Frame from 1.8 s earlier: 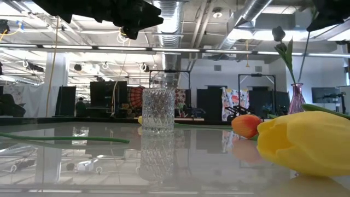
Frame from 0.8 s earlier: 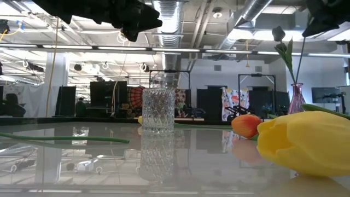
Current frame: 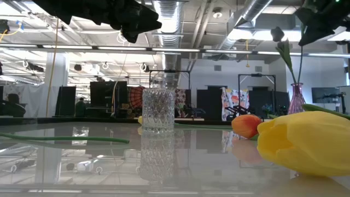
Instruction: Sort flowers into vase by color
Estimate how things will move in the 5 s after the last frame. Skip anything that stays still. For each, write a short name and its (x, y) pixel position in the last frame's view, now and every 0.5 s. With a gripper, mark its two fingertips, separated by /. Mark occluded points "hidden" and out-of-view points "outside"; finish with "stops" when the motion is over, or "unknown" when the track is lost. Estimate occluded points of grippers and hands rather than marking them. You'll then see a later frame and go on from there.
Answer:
pink glass vase: (297, 104) (304, 103) stops
red tulip: (302, 37) (302, 42) (297, 46) (294, 50) (293, 53) stops
red tulip with curved stem: (44, 138) (44, 138) (44, 138) (44, 138) (44, 138) (44, 138) (44, 138) (44, 138) (40, 138) (45, 71) (55, 55)
robot's left gripper: (161, 25)/(158, 18) (160, 26)/(157, 20) (160, 29)/(157, 22) (159, 29)/(157, 22) (155, 38)/(151, 32) (105, 42)/(93, 31) (37, 100)/(9, 94) (3, 146)/outside outside (47, 64)/(47, 63) (84, 60)/(84, 60)
robot's right gripper: (301, 45)/(301, 45) (300, 53)/(302, 53) (294, 54)/(303, 53) (315, 45)/(323, 44) (315, 33)/(318, 43) (332, 10)/(327, 27) outside outside outside (294, 31)/(274, 62) outside

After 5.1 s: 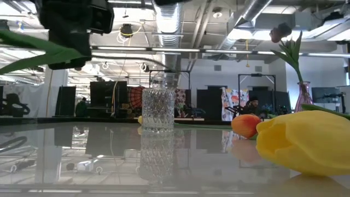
red tulip with curved stem: (57, 54) (74, 49) (80, 50) (83, 52) (85, 54) hidden hidden hidden (173, 7) (173, 9) (171, 12)
robot's left gripper: (90, 57)/(90, 57) (118, 52)/(118, 52) (124, 54)/(124, 54) (124, 55)/(124, 55) (125, 55)/(125, 55) (134, 48)/(134, 41) (152, 4)/outside outside outside outside outside
robot's right gripper: (162, 3)/(160, 6) (165, 32)/(162, 29) (173, 52)/(170, 47) (176, 59)/(174, 55) (175, 58)/(174, 56) (197, 68)/(197, 68) outside outside outside outside outside/(177, 4)

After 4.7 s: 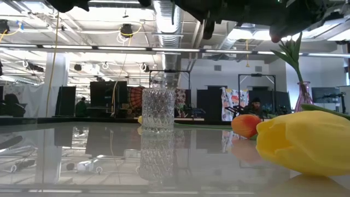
red tulip with curved stem: (173, 10) (169, 14) (164, 18) (162, 21) (166, 22) (173, 21) (249, 12) (284, 13) (299, 13) (306, 15) (305, 23)
robot's left gripper: outside outside outside outside outside outside (163, 10)/(161, 0) (163, 12)/(162, 3) (163, 14)/(162, 6) (162, 15)/(162, 7) (162, 17)/(161, 9)
robot's right gripper: outside outside/(182, 2) outside/(170, 5) (169, 2)/(171, 10) outside/(171, 3) outside (252, 3)/(252, 3) outside outside (306, 6)/(306, 6) (307, 30)/(307, 30)

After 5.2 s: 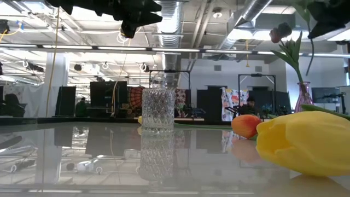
red tulip with curved stem: (308, 26) (307, 26) (304, 27) (302, 26) (301, 27) (300, 24) (301, 16) (301, 13) hidden hidden (305, 14)
robot's left gripper: (161, 18)/(161, 10) (161, 18)/(161, 10) (161, 16)/(160, 7) (161, 16)/(160, 7) (162, 15)/(161, 7) (162, 12)/(162, 3) (162, 12)/(162, 4) (162, 14)/(161, 6) (162, 15)/(161, 7) (161, 16)/(159, 9) (161, 18)/(160, 11)
robot's right gripper: (311, 36)/(311, 36) (309, 36)/(309, 36) (306, 37)/(306, 37) (306, 36)/(306, 36) (306, 38)/(307, 38) (303, 35)/(303, 35) (300, 12)/(300, 13) (310, 4)/(310, 4) outside outside outside

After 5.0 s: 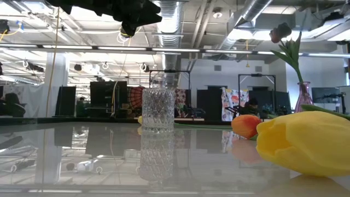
red tulip with curved stem: (305, 14) (300, 23) (299, 32) (296, 42) (293, 48) (290, 56) (289, 61) stops
robot's left gripper: (161, 18)/(160, 11) (162, 20)/(161, 12) (164, 23)/(163, 16) (168, 29)/(167, 23) (167, 30)/(166, 24) (167, 30)/(166, 24) (167, 29)/(166, 23) (168, 26)/(167, 20) (168, 27)/(167, 20) (166, 33)/(165, 27) (156, 28)/(153, 21)
robot's right gripper: outside (301, 32)/(302, 32) (303, 48)/(303, 48) (299, 52)/(299, 52) (295, 58)/(296, 58) (294, 54)/(298, 55) (301, 36)/(307, 38) outside outside outside outside

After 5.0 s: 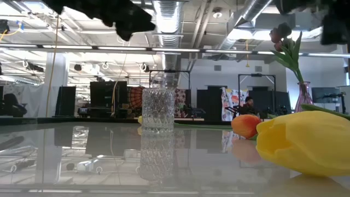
orange tulip: (256, 127) (256, 127) (256, 127) hidden hidden hidden hidden (155, 25) (161, 37) (167, 38) (167, 38)
robot's left gripper: (156, 28)/(153, 21) (124, 32)/(116, 23) (110, 33)/(99, 24) (104, 36)/(91, 25) (106, 38)/(95, 29) (118, 38)/(111, 32) (117, 48)/(110, 43) (115, 47)/(107, 41) (115, 47)/(107, 41) (115, 49)/(106, 43) (36, 11)/outside
robot's right gripper: outside outside outside outside outside outside outside (153, 6)/(153, 6) (158, 32)/(161, 35) (185, 23)/(190, 37) outside/(245, 3)

